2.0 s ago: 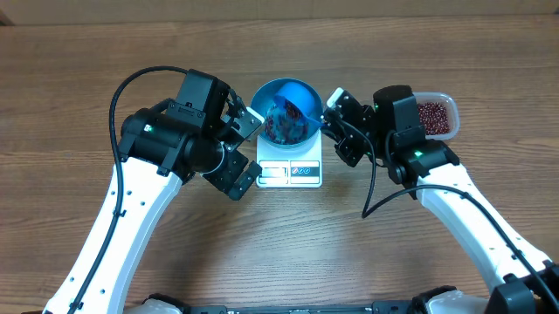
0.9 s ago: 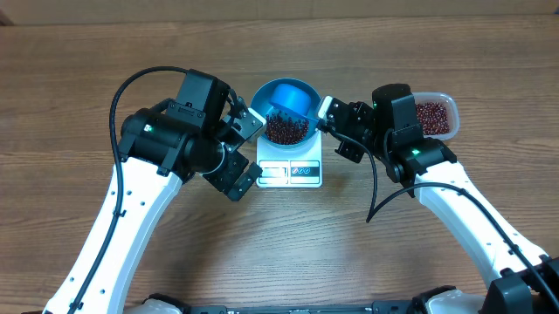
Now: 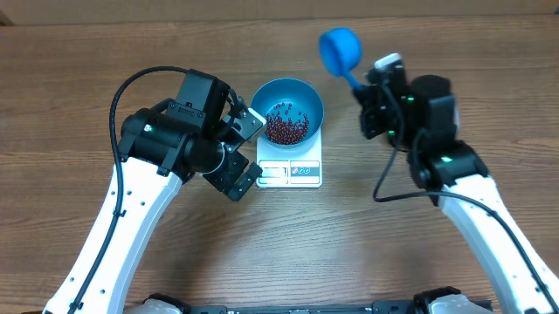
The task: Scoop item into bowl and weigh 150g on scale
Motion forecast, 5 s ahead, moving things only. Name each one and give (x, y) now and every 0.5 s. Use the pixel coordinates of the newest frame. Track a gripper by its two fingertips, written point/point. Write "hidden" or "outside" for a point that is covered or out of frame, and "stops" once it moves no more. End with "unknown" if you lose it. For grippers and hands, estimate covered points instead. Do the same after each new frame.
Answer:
blue measuring scoop: (342, 56) (433, 71) (449, 94) (449, 108) (442, 116) hidden hidden hidden (424, 119) stops
robot's right gripper: (363, 90)/(363, 90) (433, 106)/(433, 106) (448, 129)/(448, 129) (444, 140)/(444, 140) (441, 142)/(441, 142) (441, 143)/(441, 143) (430, 149)/(431, 149) (416, 145)/(416, 145) stops

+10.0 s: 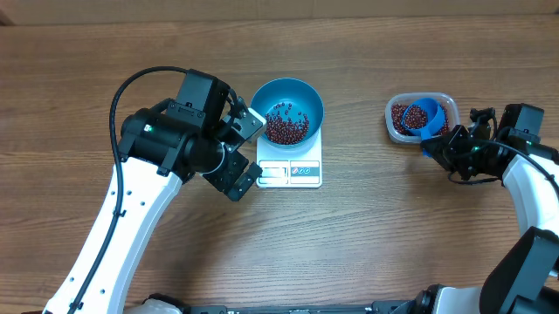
blue measuring scoop: (424, 120) (425, 120) (425, 119) (425, 119) (426, 118) (427, 110) (406, 101) (372, 98) (337, 96) (318, 99) (311, 99)
robot's right gripper: (423, 146)/(423, 146) (426, 145)/(426, 145) (429, 144)/(429, 144) (428, 144)/(428, 144) (428, 144)/(428, 144) (430, 136)/(430, 136) (413, 132)/(413, 132) (379, 126)/(379, 126) (352, 127)/(352, 127) (335, 131)/(335, 131) (327, 129)/(327, 129)

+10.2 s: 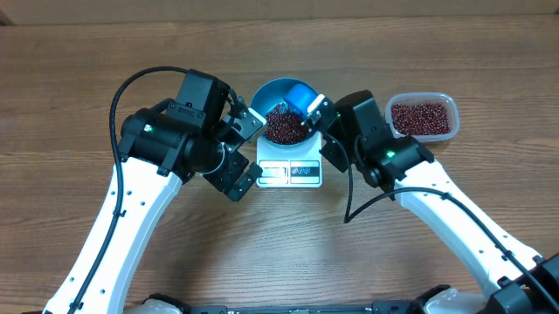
blue measuring scoop: (301, 101) (298, 97) (322, 85) (390, 90) (431, 101) (445, 108) (447, 110) (439, 111) (429, 113) hidden hidden
robot's right gripper: (329, 134)/(330, 134) (323, 132)/(324, 132) (330, 123)/(330, 123) (392, 124)/(392, 124) (431, 140)/(431, 140) (434, 141)/(434, 141) (439, 144)/(439, 144) (431, 147)/(431, 147) (421, 152)/(421, 152) (406, 154)/(406, 154) (401, 154)/(401, 154)

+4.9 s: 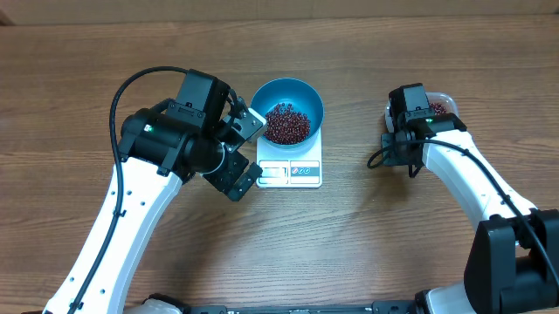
robot's right gripper: (401, 154)/(401, 154) (405, 153)/(405, 153) (409, 152)/(409, 152) (433, 144)/(433, 144) (446, 146)/(446, 146) (446, 147)/(446, 147) (442, 147)/(442, 147) (439, 149)/(439, 149) (436, 156)/(436, 156) (433, 157)/(433, 157) (424, 157)/(424, 157)

